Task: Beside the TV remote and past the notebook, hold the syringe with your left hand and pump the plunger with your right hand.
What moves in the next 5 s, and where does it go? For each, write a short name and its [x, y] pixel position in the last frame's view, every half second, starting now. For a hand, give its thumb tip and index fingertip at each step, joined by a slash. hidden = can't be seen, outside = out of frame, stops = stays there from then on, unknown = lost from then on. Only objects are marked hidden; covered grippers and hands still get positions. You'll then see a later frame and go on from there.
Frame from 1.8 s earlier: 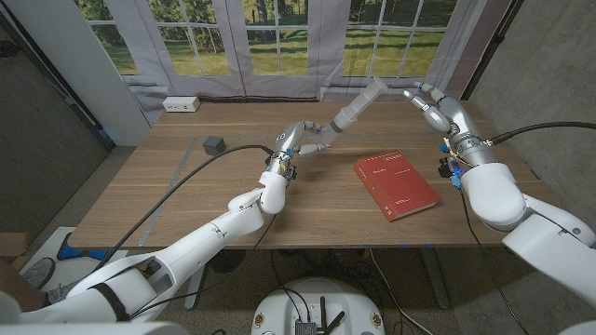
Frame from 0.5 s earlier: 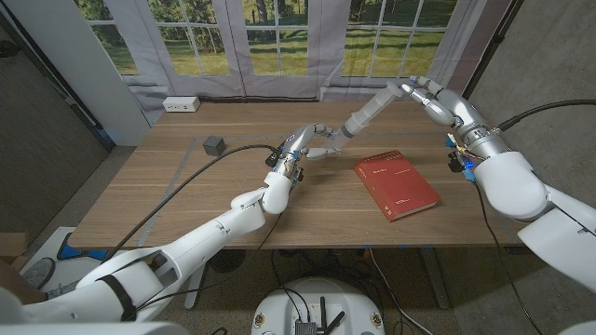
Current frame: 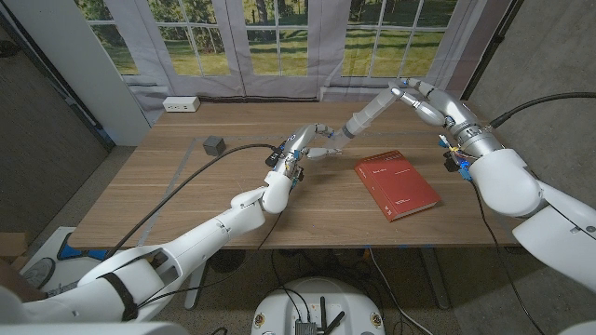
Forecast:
clear plastic syringe: [358, 121] [357, 122] [355, 123] [354, 123] [352, 124] [350, 125] [349, 127] [347, 128] [345, 131] stops
right robot hand: [393, 90]/[399, 82] [386, 95]/[393, 85] [381, 96]/[388, 85] [378, 97]/[384, 86] [374, 98]/[380, 88] [370, 100]/[376, 91] [367, 102]/[373, 94] [363, 105]/[370, 97] [360, 111]/[366, 102] [356, 114]/[362, 106] [352, 117]/[359, 110]

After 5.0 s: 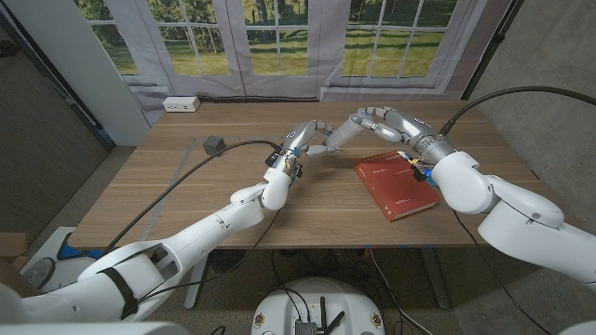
clear plastic syringe: [342, 133] [341, 134] [340, 134] [341, 133] [342, 132] [344, 130] [340, 131] [333, 133] [326, 135] [319, 140] [311, 147]
left robot hand: [339, 149]/[334, 133] [339, 149]/[334, 133] [338, 149]/[333, 133] [338, 149]/[333, 133] [337, 148]/[333, 132] [337, 148]/[333, 132] [332, 149]/[328, 131] [323, 149]/[320, 132] [315, 151]/[313, 133] [307, 154]/[306, 137] [297, 159]/[299, 141]
right robot hand: [352, 117]/[359, 110] [349, 118]/[356, 112] [348, 118]/[355, 112] [355, 115]/[362, 109] [361, 113]/[368, 105] [368, 110]/[375, 102] [372, 107]/[380, 100] [378, 104]/[384, 98] [382, 101]/[386, 97] stops

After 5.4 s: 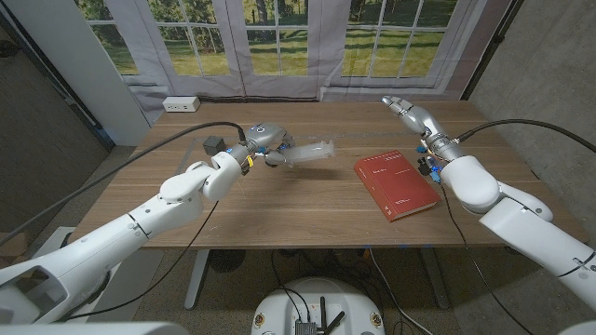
clear plastic syringe: [305, 154] [299, 160] [299, 164] [300, 169] [299, 172] [298, 175] [299, 176] [298, 177] [297, 179] [297, 180] [295, 185]
left robot hand: [292, 165]/[293, 145] [286, 169]/[291, 149] [286, 173]/[291, 152] [287, 177]/[291, 156] [286, 179]/[292, 158] [284, 180]/[293, 161] [284, 180]/[294, 162] [283, 181]/[295, 162] [283, 181]/[296, 160] [282, 181]/[297, 158] [281, 177]/[297, 155]
right robot hand: [382, 99]/[386, 97] [386, 100]/[387, 97] [387, 109]/[388, 100] [388, 119]/[389, 103] [388, 125]/[389, 106] [387, 127]/[388, 108] stops

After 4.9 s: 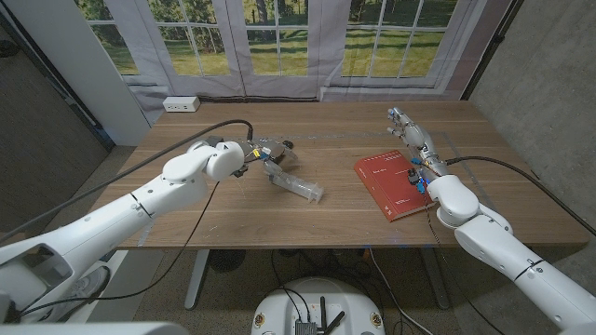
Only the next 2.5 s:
left robot hand: [278, 178]/[297, 156] [290, 172]/[297, 150] [288, 154]/[288, 133] [283, 138]/[278, 119] [271, 125]/[263, 110] [264, 119]/[254, 107]

